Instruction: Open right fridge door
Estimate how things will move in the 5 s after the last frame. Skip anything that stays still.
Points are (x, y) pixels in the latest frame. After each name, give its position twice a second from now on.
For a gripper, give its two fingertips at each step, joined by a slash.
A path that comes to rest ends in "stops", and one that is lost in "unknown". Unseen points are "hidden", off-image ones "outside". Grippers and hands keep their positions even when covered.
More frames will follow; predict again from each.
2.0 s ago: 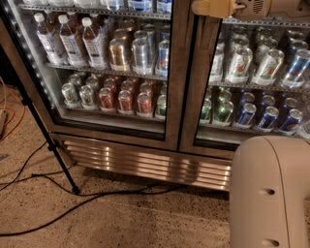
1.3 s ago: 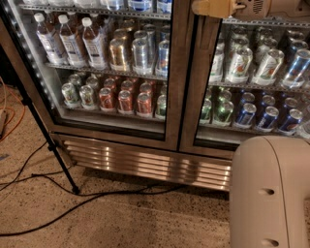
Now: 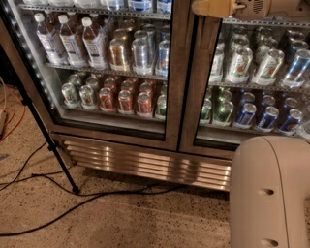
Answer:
robot gripper: (194, 8)/(197, 5) (194, 8)/(197, 5) (194, 8)/(197, 5) (194, 8)/(197, 5) (194, 8)/(197, 5) (194, 8)/(197, 5) (194, 8)/(197, 5) (191, 12)/(195, 4) (194, 16)/(194, 4) (198, 19)/(194, 4) (197, 19)/(194, 4)

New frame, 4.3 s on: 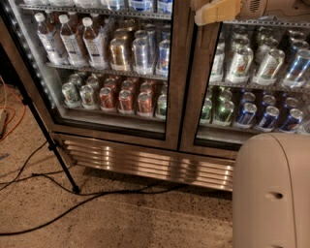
robot gripper: (198, 18)/(194, 4) (197, 19)/(194, 4) (197, 19)/(194, 4) (196, 21)/(194, 5) (193, 23)/(193, 8) (186, 19)/(191, 8) (185, 14)/(190, 8) (184, 10)/(187, 7) (177, 9)/(180, 7) stops

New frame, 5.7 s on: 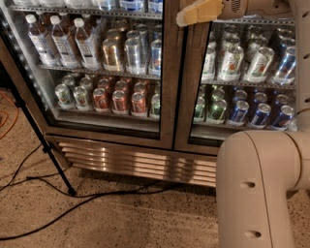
robot gripper: (179, 20)/(182, 5) (181, 20)/(183, 5) (181, 20)/(183, 5) (181, 20)/(184, 4) (183, 19)/(185, 4) (184, 19)/(186, 3) (184, 18)/(187, 3) (184, 18)/(187, 3) (185, 16)/(187, 2) (184, 16)/(187, 2) (182, 15)/(186, 1)

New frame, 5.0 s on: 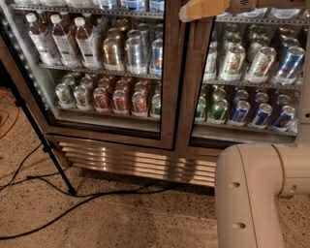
robot gripper: (182, 15)/(186, 1) (182, 11)/(186, 1) (182, 7)/(186, 1) (182, 4)/(186, 1) (182, 3)/(186, 1) (183, 3)/(187, 0) (184, 4)/(187, 1) (185, 5)/(189, 2) (191, 7)/(194, 4) (197, 10)/(199, 6) (198, 10)/(200, 7)

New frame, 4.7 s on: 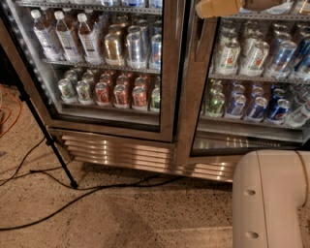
robot gripper: (199, 11)/(201, 7) (198, 10)/(200, 7) (197, 9)/(200, 6) (194, 12)/(198, 5) (192, 22)/(196, 4) (192, 23)/(195, 5) (192, 23)/(195, 6) (190, 23)/(194, 6) (191, 22)/(194, 5) (211, 18)/(213, 4) (269, 11)/(266, 1)

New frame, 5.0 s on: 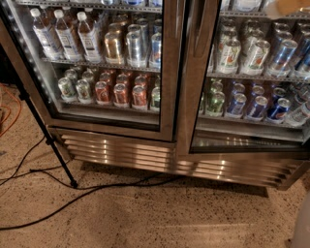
steel-framed glass fridge door: (249, 79) (251, 82) (252, 84) (252, 84) (252, 84) (252, 84) (252, 85) (253, 86) stops

